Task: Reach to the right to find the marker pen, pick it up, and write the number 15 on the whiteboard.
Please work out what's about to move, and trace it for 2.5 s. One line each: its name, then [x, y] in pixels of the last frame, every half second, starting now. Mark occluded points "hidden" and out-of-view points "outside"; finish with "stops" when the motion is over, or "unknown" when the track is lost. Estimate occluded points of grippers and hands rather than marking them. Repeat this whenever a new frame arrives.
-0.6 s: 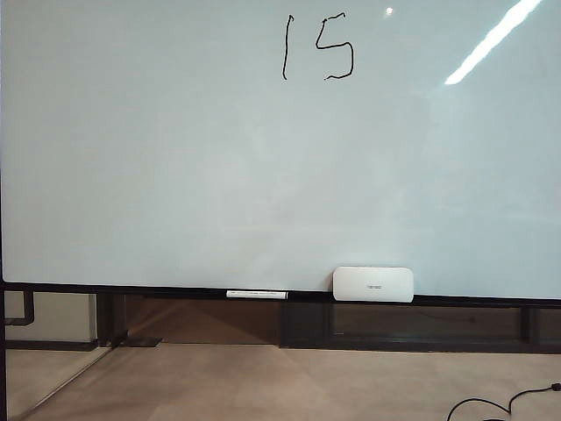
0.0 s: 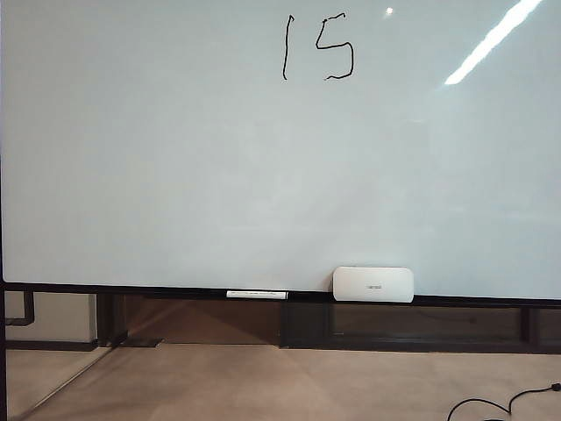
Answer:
white marker pen with black tip: hidden hidden [547, 45] [547, 52] [548, 59] [550, 61]

